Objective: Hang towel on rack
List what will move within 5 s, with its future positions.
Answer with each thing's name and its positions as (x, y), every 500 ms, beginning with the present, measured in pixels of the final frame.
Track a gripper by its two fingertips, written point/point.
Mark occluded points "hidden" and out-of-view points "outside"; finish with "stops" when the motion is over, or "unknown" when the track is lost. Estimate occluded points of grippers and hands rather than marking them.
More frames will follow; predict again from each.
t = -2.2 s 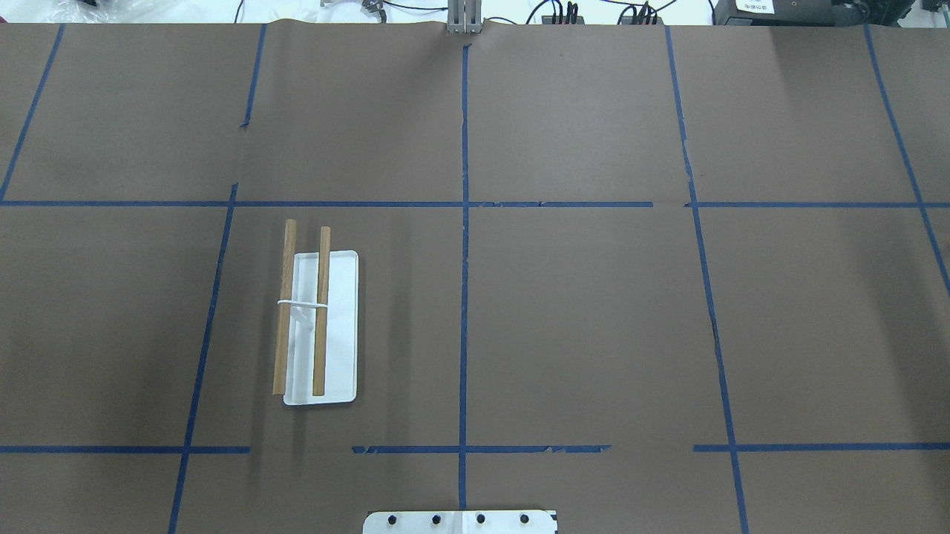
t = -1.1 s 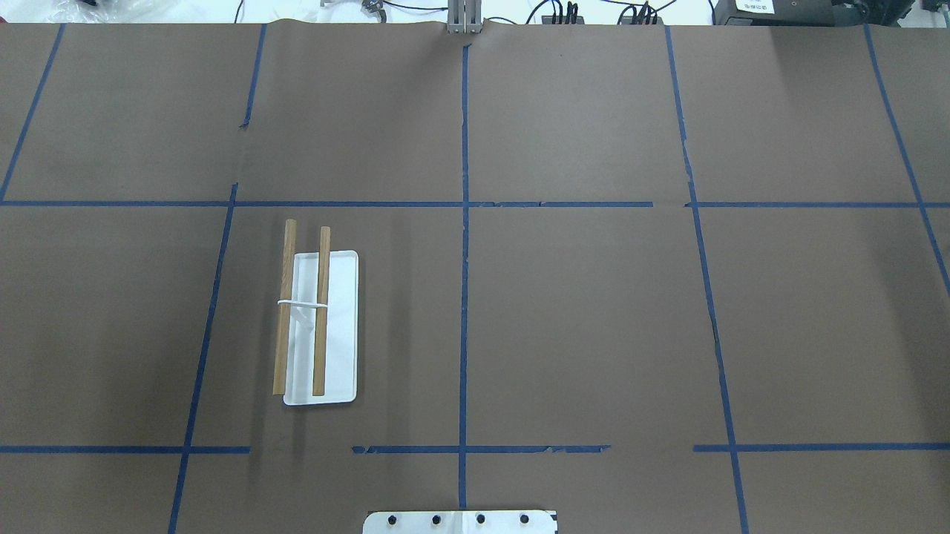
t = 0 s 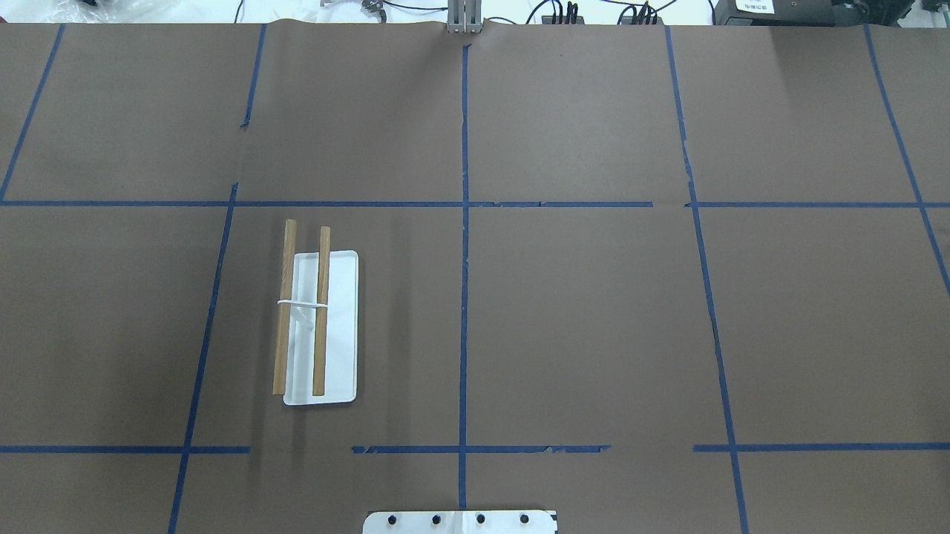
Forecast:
purple towel: hidden hidden hidden hidden hidden (943, 224) (941, 209) (940, 191) (911, 63) (753, 54) (648, 78)
robot's left gripper: outside outside outside outside outside outside outside outside outside (30, 83)/(82, 88) (208, 114)/(252, 93)
robot's right gripper: outside outside outside outside outside outside outside outside outside (775, 23)/(780, 22) (590, 81)/(595, 81)

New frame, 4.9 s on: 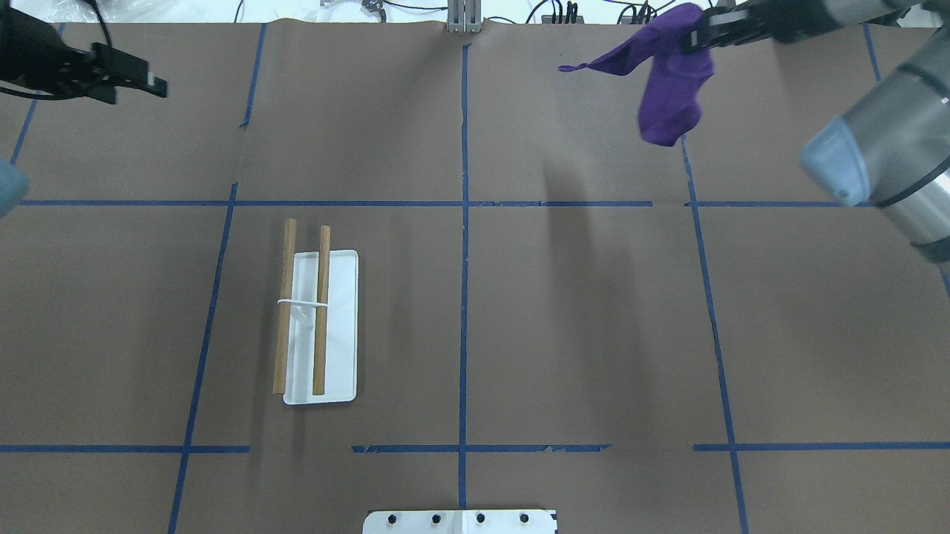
purple towel: (667, 71) (532, 120) (498, 123) (489, 122) (485, 125) (492, 130) (478, 139) (454, 157) (495, 171) (478, 153) (493, 220)
robot's left gripper: (188, 111)/(233, 94) (305, 133)/(344, 87) (392, 150)/(424, 90) (435, 139)/(461, 73) (446, 140)/(469, 80) (459, 116)/(463, 107) (465, 106)/(466, 104) (475, 97)/(476, 94) (481, 69)/(482, 66) (498, 94)/(499, 92) (477, 154)/(478, 152)
robot's right gripper: (610, 74)/(616, 74) (523, 107)/(529, 106) (509, 100)/(516, 99) (500, 100)/(506, 99) (498, 106)/(504, 105) (504, 111)/(510, 110) (526, 136)/(556, 131) (654, 212)/(701, 200) (803, 209)/(850, 206) (906, 203)/outside outside

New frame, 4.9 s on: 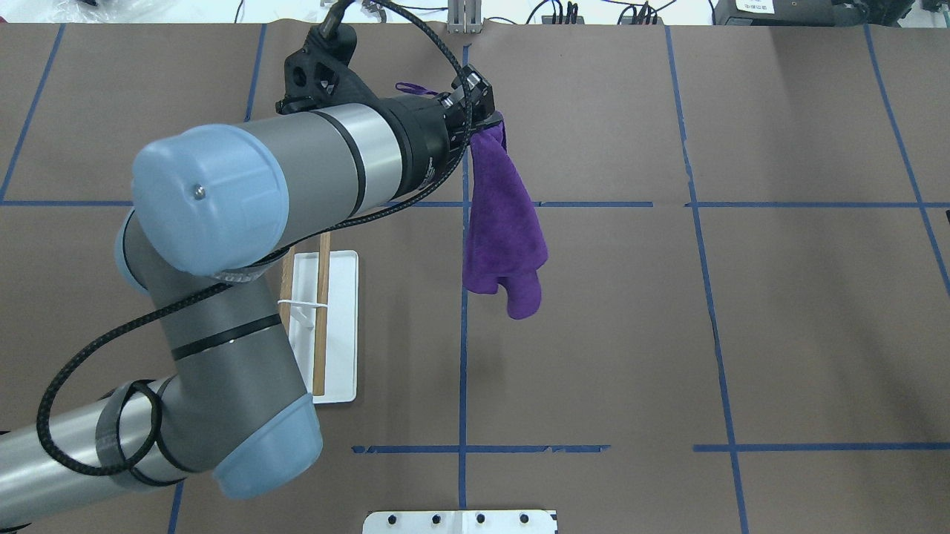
purple towel: (502, 220) (444, 234) (415, 292) (331, 291) (304, 290) (298, 286) (301, 284) (315, 288) stops
robot's left gripper: (482, 142)/(483, 140) (438, 209)/(440, 208) (342, 231)/(344, 229) (273, 237)/(274, 236) (232, 237)/(234, 236) (223, 245)/(224, 244) (198, 248)/(217, 243) (152, 237)/(208, 230) (79, 207)/(139, 211) (6, 193)/(71, 206) outside

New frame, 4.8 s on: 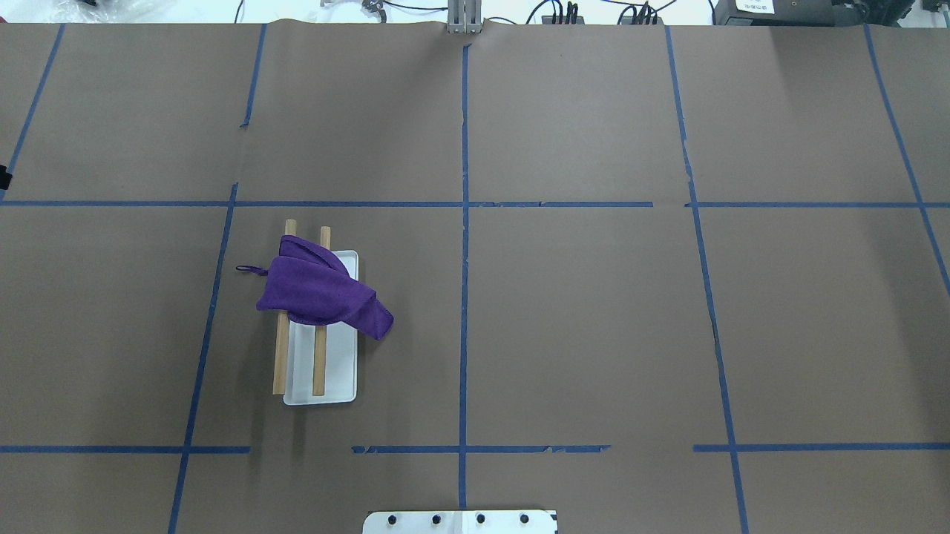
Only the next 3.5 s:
robot's left gripper: outside/(0, 183) outside outside outside stops

